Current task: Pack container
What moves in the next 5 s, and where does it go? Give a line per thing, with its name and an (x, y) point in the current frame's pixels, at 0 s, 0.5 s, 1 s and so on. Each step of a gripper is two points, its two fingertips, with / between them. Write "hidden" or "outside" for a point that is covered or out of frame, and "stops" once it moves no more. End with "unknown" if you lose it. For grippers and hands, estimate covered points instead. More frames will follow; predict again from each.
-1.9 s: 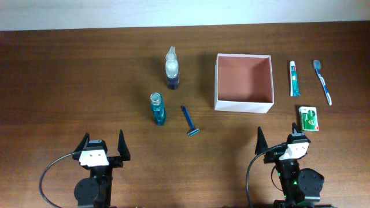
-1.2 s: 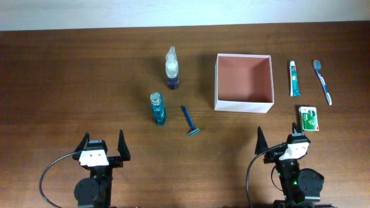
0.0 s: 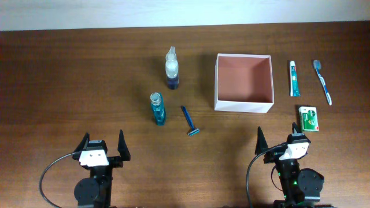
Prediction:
robot's left gripper: (89, 134)/(120, 132) (89, 134)/(120, 132) (89, 134)/(120, 132) (89, 134)/(120, 132) (89, 134)/(120, 132) (91, 133)/(122, 131) (92, 127)/(124, 128) (95, 74)/(130, 87) (128, 41)/(158, 50) (128, 68)/(159, 67) (138, 87)/(168, 80)

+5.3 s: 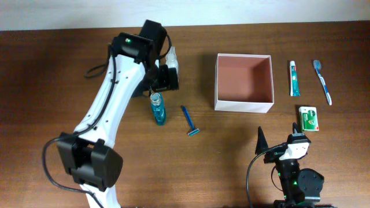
teal mouthwash bottle: (158, 109) (158, 109) (158, 109) (158, 109) (158, 109) (158, 109) (158, 109) (158, 105) (158, 98) (168, 54) (193, 18)
robot's left gripper: (144, 94)/(173, 89) (140, 103)/(169, 97) (143, 108)/(171, 105) (145, 106)/(172, 104) (145, 107)/(172, 104) (145, 109)/(172, 106) (151, 107)/(167, 106) (154, 108)/(164, 107) (154, 97)/(165, 96) (160, 64)/(171, 62) (181, 6)/(194, 5)

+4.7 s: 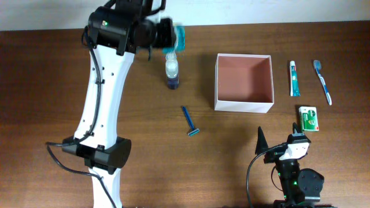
teal mouthwash bottle: (172, 36) (207, 5) (227, 42) (228, 62) stops
robot's left gripper: (165, 36)/(176, 35) (199, 9)/(210, 9) (219, 43)/(229, 46) (226, 62)/(236, 65) (220, 67)/(231, 71) (219, 64)/(234, 69) (178, 33)/(208, 43) (152, 49)/(181, 51) (157, 59)/(184, 60) (160, 67)/(185, 68) (163, 64)/(184, 65)

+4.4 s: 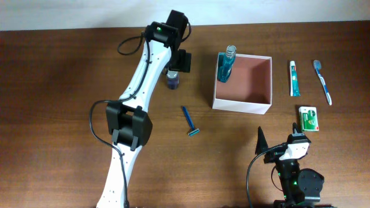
clear bottle with dark blue liquid: (172, 69) (172, 69) (172, 69) (177, 66) (202, 50) (227, 35) (225, 55) (225, 68) (228, 75) (228, 79) (226, 81)
robot's left gripper: (159, 67)/(184, 69) (162, 63)/(185, 65) (165, 67)/(180, 68) (167, 66)/(179, 67) (171, 23)/(185, 23) (219, 19)/(235, 22) (220, 45)/(233, 49) (225, 60)/(237, 64) (230, 64)/(241, 69) (225, 71)/(237, 76) (225, 74)/(236, 79)

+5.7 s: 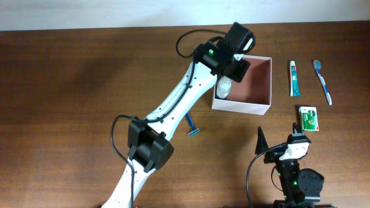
robot's left gripper: (225, 63)/(242, 71) (168, 38)/(197, 47) (119, 40)/(151, 42) (94, 58)/(123, 53) (64, 62)/(94, 56) (69, 68)/(97, 59) (86, 80)/(111, 70) (71, 64)/(100, 53) (71, 93)/(105, 85) (71, 91)/(105, 83) (71, 90)/(105, 82)

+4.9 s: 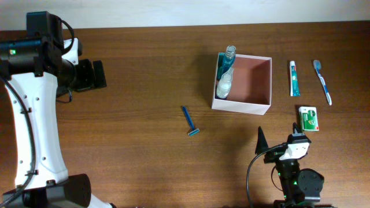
green and white soap box: (309, 118) (309, 118) (309, 118) (309, 118) (309, 118) (309, 118) (309, 118) (309, 119) (313, 119) (309, 109) (278, 81)
robot's right gripper: (261, 128)/(290, 124) (277, 115)/(314, 112) (280, 102)/(313, 94) (308, 99)/(337, 103) (303, 112)/(330, 114) (302, 113)/(328, 113) (298, 120)/(322, 120) (301, 120)/(319, 121) (305, 121)/(316, 121) (309, 107)/(320, 107) (267, 70)/(278, 70)

